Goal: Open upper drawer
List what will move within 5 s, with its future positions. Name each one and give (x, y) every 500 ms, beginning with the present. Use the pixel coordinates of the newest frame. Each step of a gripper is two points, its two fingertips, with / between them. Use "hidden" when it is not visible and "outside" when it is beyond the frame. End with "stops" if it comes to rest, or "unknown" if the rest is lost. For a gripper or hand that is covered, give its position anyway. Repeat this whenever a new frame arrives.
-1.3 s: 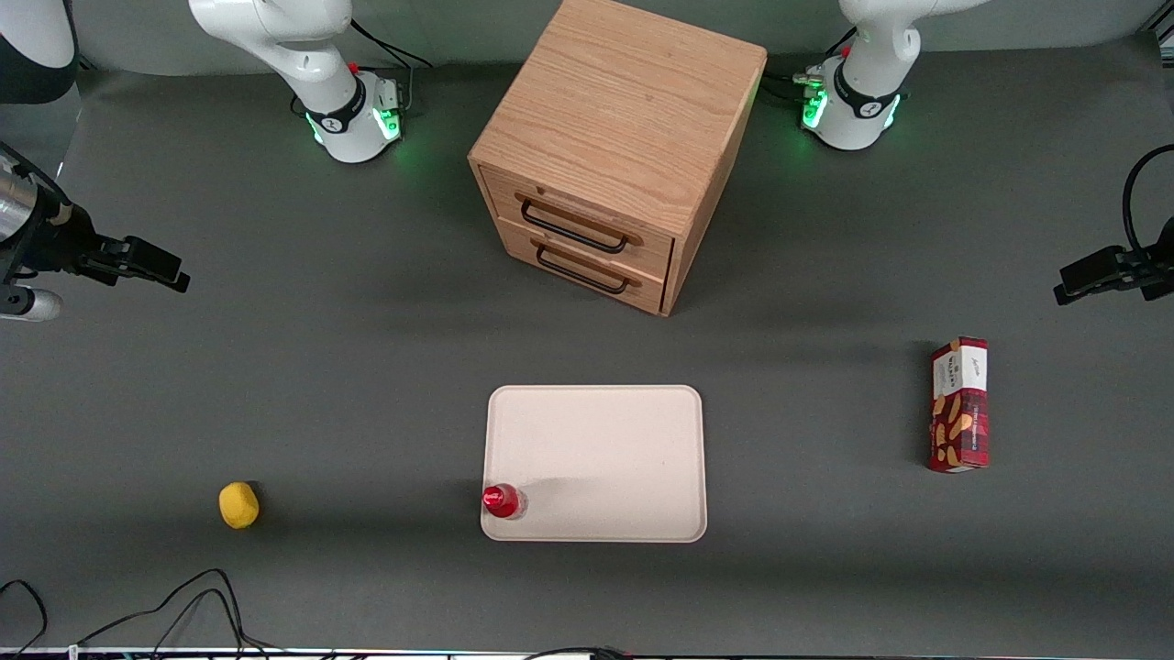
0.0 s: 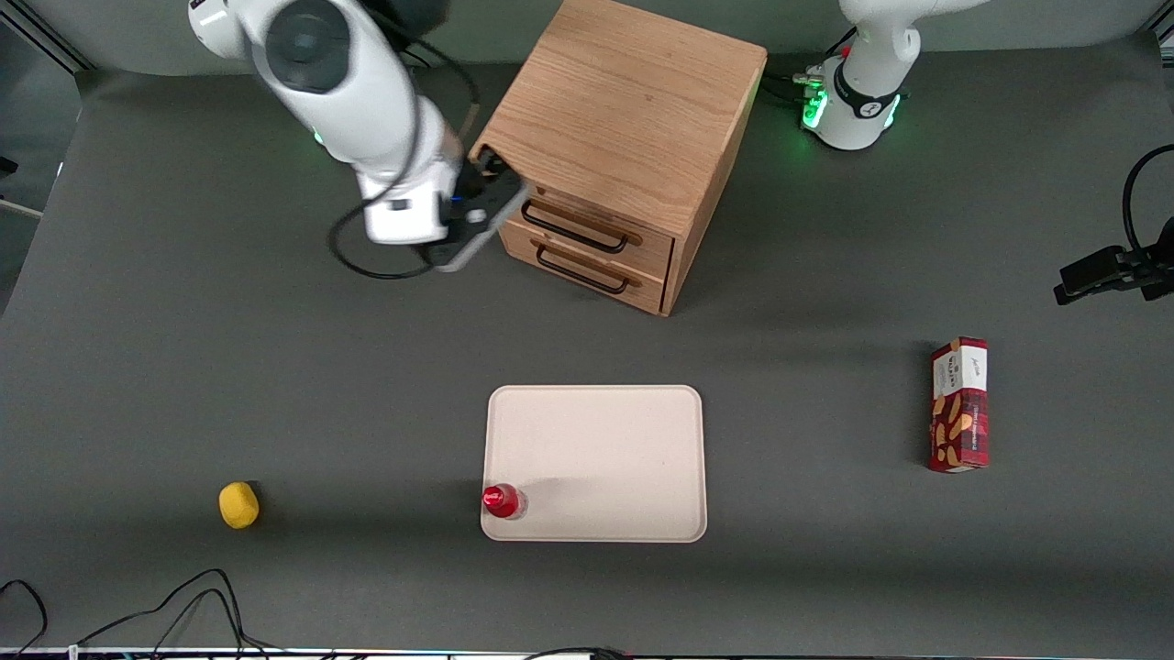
upper wooden drawer with black handle: (609, 145) (609, 145) (609, 145) (609, 145) (609, 145) (601, 164) (587, 190) (576, 217) (562, 246) (555, 260) (549, 272)
gripper: (457, 253)/(504, 205) (529, 254)/(565, 201) (543, 274)/(576, 224) (541, 279)/(571, 230) (539, 282)/(567, 233) (533, 294)/(562, 246) (511, 325)/(544, 277) (490, 354)/(526, 308) (464, 379)/(502, 332) (451, 394)/(492, 348) (445, 402)/(486, 355)

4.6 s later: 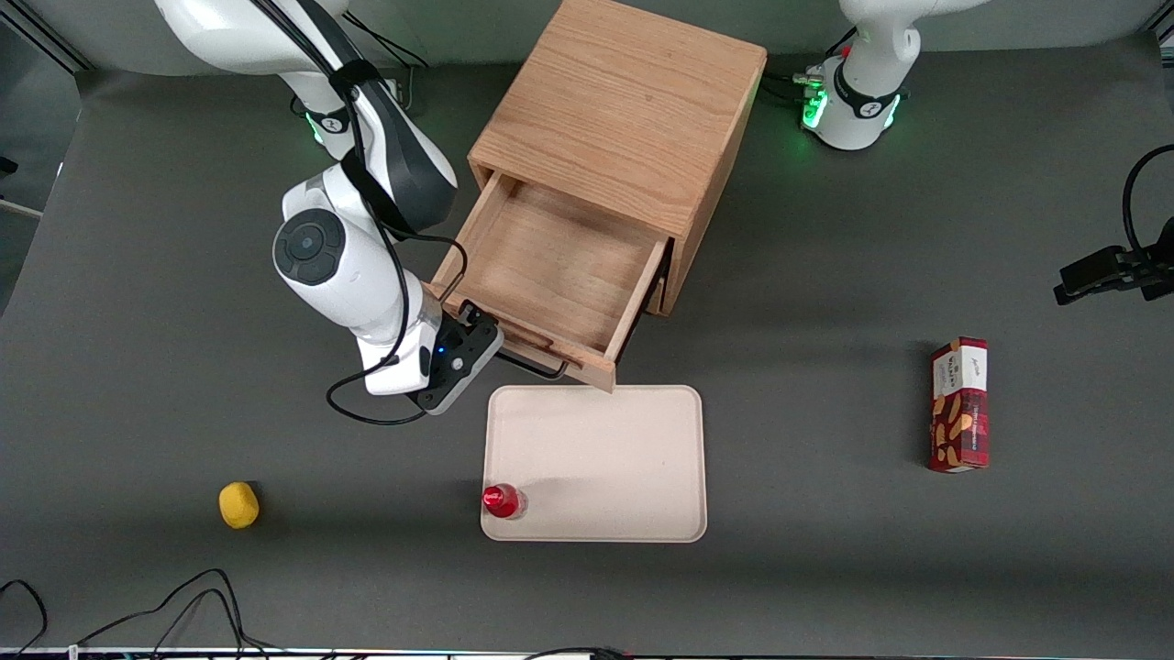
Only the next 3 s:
upper wooden drawer with black handle: (554, 262) (548, 274) (544, 282) (540, 290) stops
gripper: (450, 397)/(490, 350) (443, 403)/(485, 356) (440, 406)/(482, 360) (415, 423)/(462, 376) (325, 390)/(380, 350) (165, 298)/(224, 297) (130, 229)/(197, 238)

